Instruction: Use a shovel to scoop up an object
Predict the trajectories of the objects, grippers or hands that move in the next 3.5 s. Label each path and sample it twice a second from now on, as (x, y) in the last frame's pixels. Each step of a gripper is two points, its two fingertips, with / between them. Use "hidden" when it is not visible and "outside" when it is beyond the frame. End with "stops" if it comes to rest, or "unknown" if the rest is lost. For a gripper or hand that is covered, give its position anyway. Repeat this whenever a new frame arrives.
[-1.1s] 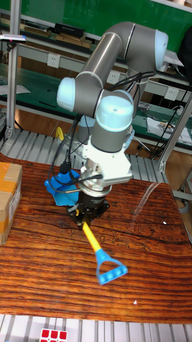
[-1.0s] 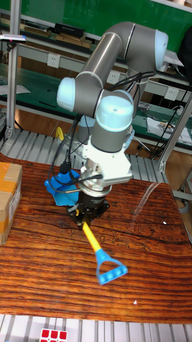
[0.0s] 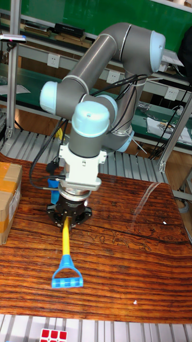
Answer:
blue and yellow toy shovel: (66, 224) (64, 222) (62, 220) (60, 220) (59, 223) (56, 220) (53, 218) (51, 216)
black two-finger gripper: (61, 231)/(71, 231) (59, 229)/(68, 230) (57, 228)/(66, 229) (55, 229)/(64, 230) (54, 232)/(63, 232) (49, 230)/(62, 231) (45, 228)/(62, 229) (42, 227)/(61, 228)

